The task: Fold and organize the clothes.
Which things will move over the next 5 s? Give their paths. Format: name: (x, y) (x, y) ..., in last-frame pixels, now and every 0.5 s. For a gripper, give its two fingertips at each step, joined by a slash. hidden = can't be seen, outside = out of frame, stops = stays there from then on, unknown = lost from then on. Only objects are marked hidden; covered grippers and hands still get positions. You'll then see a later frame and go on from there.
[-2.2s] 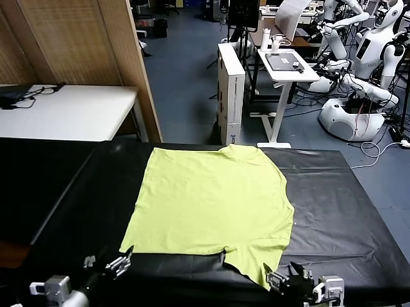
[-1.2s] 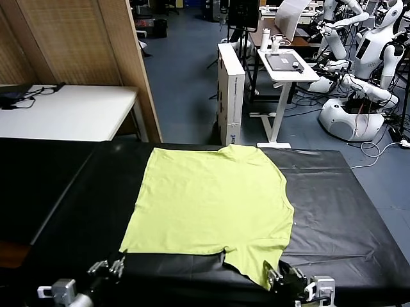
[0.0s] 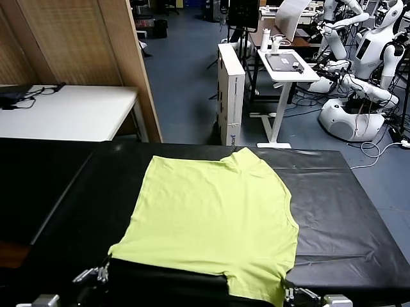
lime green T-shirt: (214, 220) (214, 207) (213, 196) (214, 195) (215, 194) (215, 194) (215, 194) (214, 195) (213, 205) (213, 211) (212, 214)
robot's left gripper: (110, 251)/(113, 251) (116, 222)/(119, 222) (125, 213)/(127, 213) (128, 205)/(130, 205) (120, 204)/(137, 204) (117, 216)/(143, 215) (120, 223)/(143, 222) (129, 223)/(131, 223) (119, 236)/(122, 236) (106, 252)/(120, 253) (88, 227)/(117, 227)
robot's right gripper: (285, 244)/(283, 244) (282, 214)/(280, 214) (280, 200)/(278, 200) (278, 201)/(276, 201) (297, 210)/(272, 213) (301, 228)/(276, 232) (295, 231)/(280, 233) (293, 238)/(291, 239) (297, 252)/(294, 252) (312, 249)/(287, 252) (311, 200)/(285, 203)

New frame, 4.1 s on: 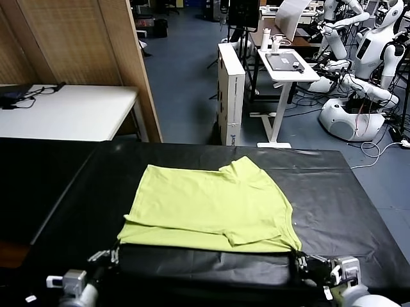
lime green T-shirt: (213, 208) (213, 211) (212, 215) (212, 215) (212, 215) (212, 215) (212, 215) (212, 215) (211, 215) (210, 216) (209, 223)
robot's left gripper: (119, 241)/(121, 241) (98, 254)/(121, 255) (95, 219)/(123, 219) (118, 187)/(141, 185) (133, 166)/(154, 165) (137, 166)/(157, 166) (142, 171)/(162, 171) (146, 172)/(158, 172) (150, 169)/(152, 169) (142, 171)/(144, 171) (136, 188)/(139, 188)
robot's right gripper: (297, 253)/(295, 253) (315, 242)/(286, 245) (308, 191)/(283, 194) (283, 172)/(261, 174) (272, 167)/(251, 169) (271, 167)/(251, 169) (268, 171)/(251, 174) (261, 174)/(257, 174) (261, 173)/(259, 173) (267, 172)/(265, 173) (275, 202)/(273, 202)

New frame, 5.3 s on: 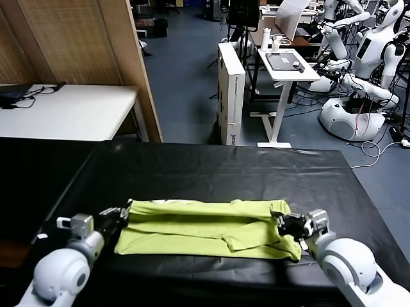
robot's left gripper: (131, 200)/(133, 200) (130, 220)/(132, 220) (115, 225)/(131, 227) (99, 208)/(125, 208) (114, 209)/(137, 208) (121, 207)/(143, 206) (128, 201)/(131, 201) (122, 199)/(131, 199) (114, 212)/(137, 209) (113, 221)/(134, 218) (117, 224)/(137, 221)
robot's right gripper: (273, 214)/(271, 215) (273, 224)/(271, 225) (280, 216)/(261, 222) (295, 199)/(272, 203) (294, 203)/(272, 203) (285, 203)/(275, 203) (284, 202)/(282, 202) (291, 196)/(274, 195) (310, 192)/(286, 194) (309, 204)/(284, 207) (310, 206)/(286, 209)

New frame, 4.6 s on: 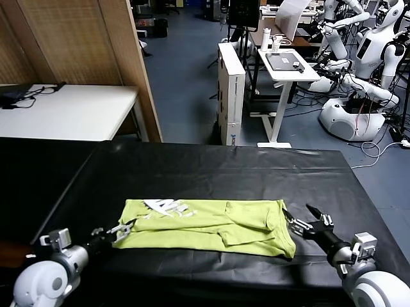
lime green T-shirt: (205, 226) (205, 226) (206, 226) (199, 226) (183, 225) (173, 224) (178, 224) (192, 224) (195, 225) stops
robot's left gripper: (115, 222)/(136, 219) (119, 225)/(139, 222) (124, 227)/(143, 223) (128, 227)/(138, 225) (126, 223)/(129, 223) (83, 206)/(87, 206) (149, 212)/(153, 212) (202, 213)/(205, 213) (216, 213)/(219, 213) (215, 214)/(219, 214) (197, 208)/(219, 207)
robot's right gripper: (309, 205)/(284, 208) (310, 206)/(286, 209) (309, 206)/(285, 209) (309, 205)/(284, 208) (309, 205)/(284, 207) (306, 208)/(281, 209) (310, 213)/(285, 214) (314, 216)/(288, 216) (312, 216)/(286, 217) (306, 214)/(280, 216) (291, 207)/(266, 212)

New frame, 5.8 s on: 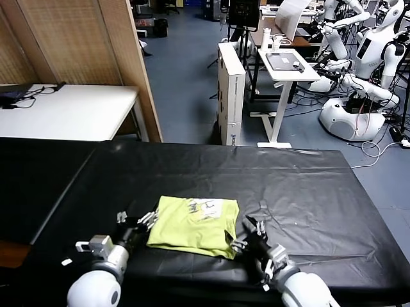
lime green T-shirt: (195, 226) (195, 226) (195, 226) (169, 222) (124, 214) (116, 210) (141, 216) (153, 221) (153, 221) (165, 220) (190, 218)
robot's left gripper: (137, 200)/(162, 200) (139, 204)/(163, 203) (144, 210)/(166, 206) (155, 213)/(168, 210) (147, 208)/(150, 207) (81, 173)/(85, 174) (170, 207)/(172, 207) (177, 201)/(192, 204) (133, 179)/(163, 183) (124, 180)/(155, 183) (120, 182)/(151, 184)
robot's right gripper: (247, 216)/(226, 230) (263, 201)/(239, 209) (286, 190)/(259, 195) (289, 189)/(262, 194) (294, 190)/(267, 194) (291, 192)/(265, 196) (289, 194)/(263, 198) (264, 206)/(241, 209) (205, 231)/(183, 231) (197, 230)/(183, 229) (224, 215)/(222, 215)

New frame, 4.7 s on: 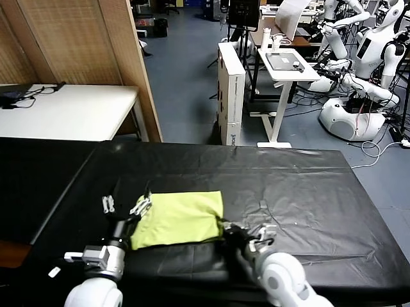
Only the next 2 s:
lime green T-shirt: (179, 219) (199, 218) stops
robot's left gripper: (121, 180)/(152, 183) (122, 190)/(152, 191) (118, 205)/(147, 206) (122, 218)/(151, 220) (119, 232)/(148, 234)
robot's right gripper: (200, 225)/(197, 225) (241, 220)/(238, 220) (275, 203)/(250, 205) (290, 200)/(264, 202) (299, 205)/(270, 210)

